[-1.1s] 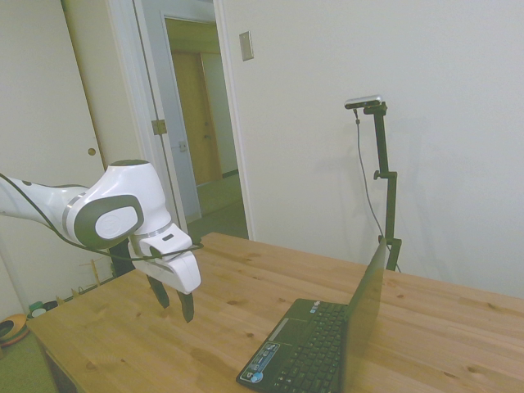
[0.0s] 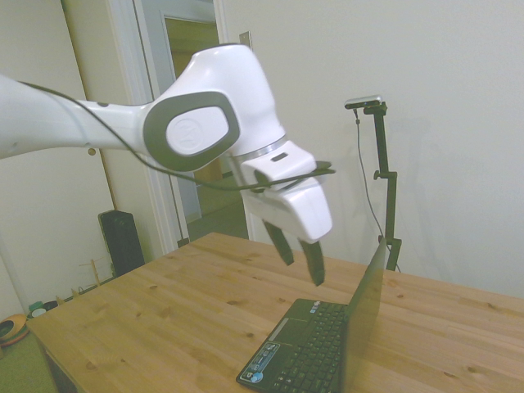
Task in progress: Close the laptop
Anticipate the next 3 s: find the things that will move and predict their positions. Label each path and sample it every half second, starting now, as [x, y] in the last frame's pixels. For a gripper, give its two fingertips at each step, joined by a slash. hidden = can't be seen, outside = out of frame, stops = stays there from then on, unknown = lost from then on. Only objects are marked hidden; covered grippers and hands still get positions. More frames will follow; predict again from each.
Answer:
black laptop: [324, 343] [324, 343] [324, 343] [324, 343] [323, 342] [318, 339] [312, 336]
gripper: [327, 276]/[299, 258] [419, 274]/[378, 250] [456, 321]/[411, 288] [441, 321]/[403, 293] [419, 311]/[404, 300] [392, 304]/[387, 301] [344, 282]/[344, 282]

